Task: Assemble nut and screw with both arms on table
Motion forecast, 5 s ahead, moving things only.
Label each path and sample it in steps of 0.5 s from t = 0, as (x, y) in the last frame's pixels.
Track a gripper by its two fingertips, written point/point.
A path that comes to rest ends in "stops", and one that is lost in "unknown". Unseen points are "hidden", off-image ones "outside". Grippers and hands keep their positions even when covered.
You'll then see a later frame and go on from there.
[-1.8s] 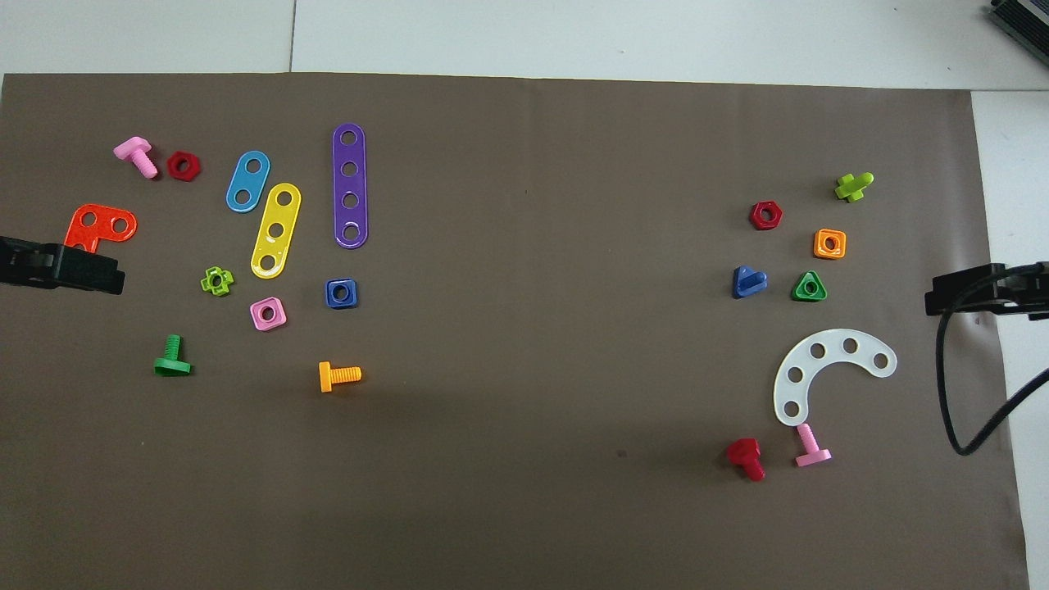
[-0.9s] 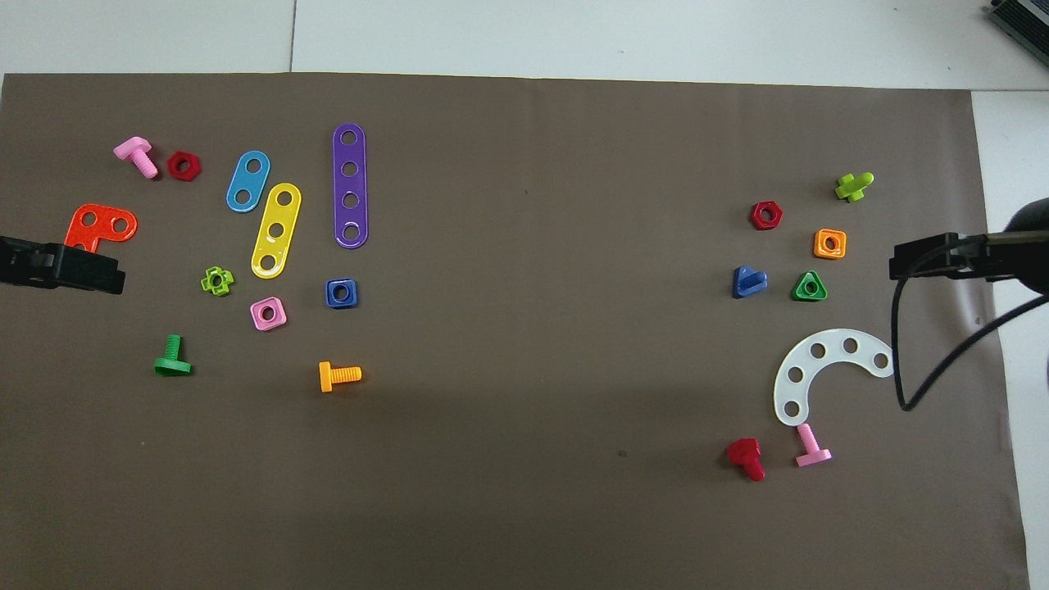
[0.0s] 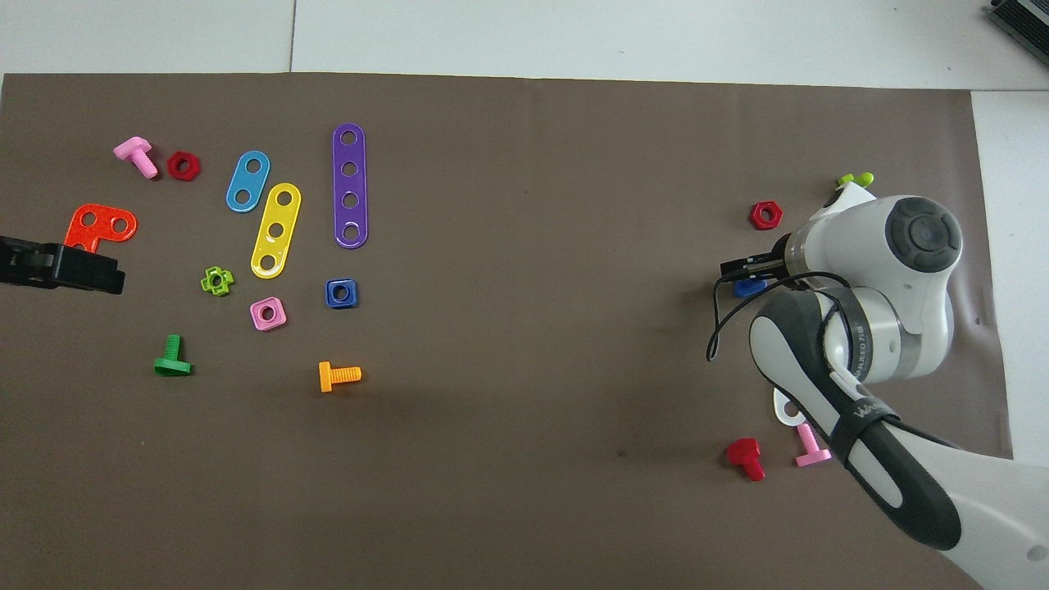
blue triangular-head screw: (749, 282) (749, 282) (751, 282) (755, 279) (640, 254) hidden hidden hidden (529, 295) stops
robot's left gripper: (108, 278)/(13, 270) (108, 278)/(13, 270) (108, 278)/(13, 270) (108, 278)/(13, 270) (108, 278)/(13, 270) (108, 278)/(13, 270) (108, 278)/(13, 270) (108, 283)/(13, 275) (121, 265)/(28, 257) (231, 234)/(153, 226) (321, 226)/(254, 224)
robot's right gripper: (787, 263)/(731, 271) (769, 271)/(733, 278) (757, 274)/(746, 276) (769, 248)/(757, 250) (654, 236)/(639, 236) (541, 259)/(528, 258) (534, 282)/(522, 281) (548, 288)/(515, 286) (617, 242)/(553, 231) (805, 206)/(730, 189) (996, 256)/(904, 235)

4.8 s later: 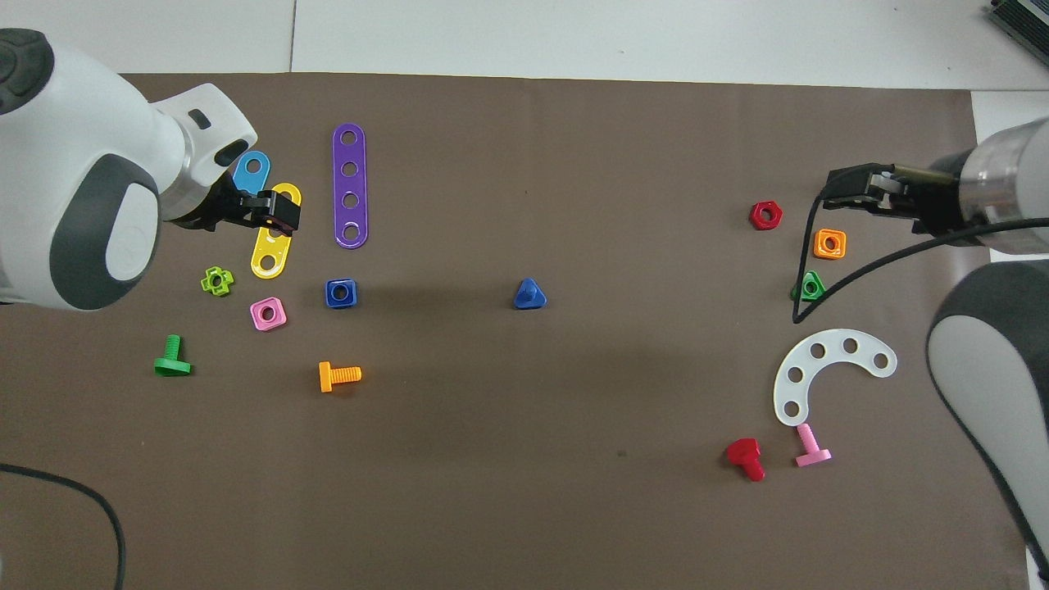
blue square nut: (341, 293) (341, 293) (341, 293) (341, 293) (342, 288) (378, 252) (457, 247) hidden hidden hidden hidden
robot's left gripper: (287, 223)/(215, 219) (353, 247)/(293, 248) (361, 269)/(308, 273) (359, 276)/(309, 282) (350, 274)/(322, 278) (390, 236)/(360, 238) (473, 232)/(442, 232) (521, 244)/(491, 244) (537, 257)/(507, 256) (540, 265)/(510, 264) (539, 269)/(510, 268)
robot's right gripper: (918, 223)/(835, 201) (1047, 297)/(950, 281) (1037, 300)/(941, 284) outside/(957, 284) (1046, 305)/(951, 288) (1041, 316)/(945, 301) stops

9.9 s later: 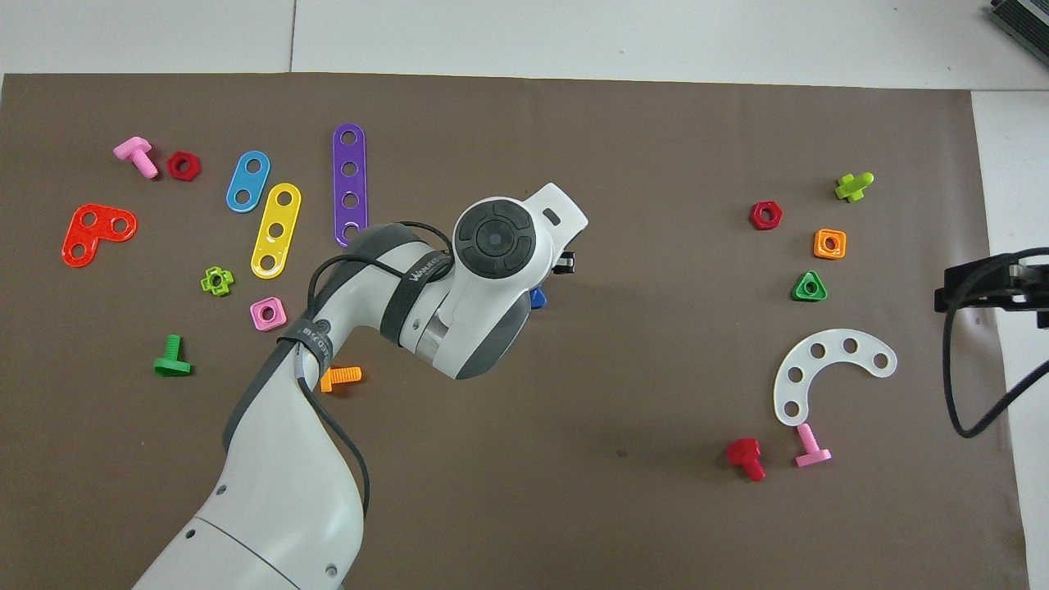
robot's left gripper: (539, 264)/(510, 263) (531, 267)/(503, 266) (534, 270)/(505, 269) (543, 274)/(514, 273) (547, 278)/(518, 277) (545, 279)/(516, 278) (545, 282)/(515, 281) (550, 265)/(490, 265) (417, 234)/(350, 232) (271, 222)/(198, 217) (145, 239)/(62, 236)

